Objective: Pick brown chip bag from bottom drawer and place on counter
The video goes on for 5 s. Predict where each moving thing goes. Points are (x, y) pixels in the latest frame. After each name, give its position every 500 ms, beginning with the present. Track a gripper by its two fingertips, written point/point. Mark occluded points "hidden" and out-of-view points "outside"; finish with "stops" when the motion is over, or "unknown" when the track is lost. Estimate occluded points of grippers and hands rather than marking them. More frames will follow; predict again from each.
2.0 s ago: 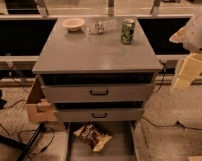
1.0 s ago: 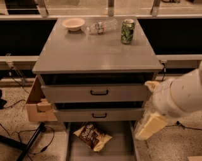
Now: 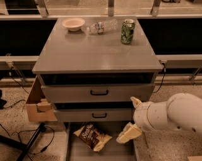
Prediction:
white gripper with yellow fingers: (118, 141)/(131, 98) (113, 148)/(124, 108) (102, 160)/(113, 129) (97, 160)/(109, 135) (94, 160)/(106, 139) (93, 160)/(103, 141) (89, 160)/(96, 144) (85, 160)/(91, 142) (84, 157)/(93, 135) (86, 153)/(95, 131) (87, 151)/(96, 128)

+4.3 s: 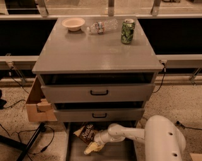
brown chip bag: (93, 137) (93, 137) (93, 137) (93, 137) (93, 137) (92, 136) (92, 136) (91, 135) (91, 135) (92, 140) (94, 145)
white gripper with yellow fingers: (85, 153)/(95, 132) (87, 151)/(96, 129) (88, 149)/(97, 126) (89, 147)/(98, 125) (91, 145)/(100, 126) (92, 142)/(100, 128) (93, 139)/(98, 131) (93, 138)/(98, 132) (93, 138)/(98, 132) (95, 143)/(99, 137) (96, 147)/(100, 141)

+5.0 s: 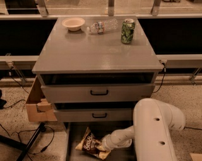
brown chip bag: (94, 145) (97, 149) (102, 148) (107, 143) (111, 137) (113, 132) (116, 127) (120, 113) (121, 87) (122, 61) (127, 42)
white gripper with yellow fingers: (96, 147)/(100, 141) (100, 151)/(104, 145) (106, 151)/(109, 144) (111, 147)/(115, 141) (114, 141)/(119, 135) (116, 136)/(121, 130) (119, 130)/(124, 125) (125, 118)/(131, 111) (125, 92)/(132, 86) (125, 65)/(132, 59) (128, 46)/(134, 40)

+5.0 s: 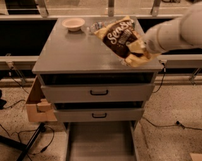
brown chip bag: (127, 42) (116, 41) (106, 39) (96, 39) (80, 36) (81, 36) (81, 36) (86, 46) stops
white gripper with yellow fingers: (128, 46)/(134, 40) (116, 43)/(123, 37) (105, 40)/(111, 33) (96, 41)/(103, 34) (83, 37)/(89, 31) (83, 37)/(90, 31) (84, 37)/(90, 31) (78, 43)/(91, 27) (74, 46)/(92, 23) (79, 26)/(95, 11) (83, 6)/(98, 0)

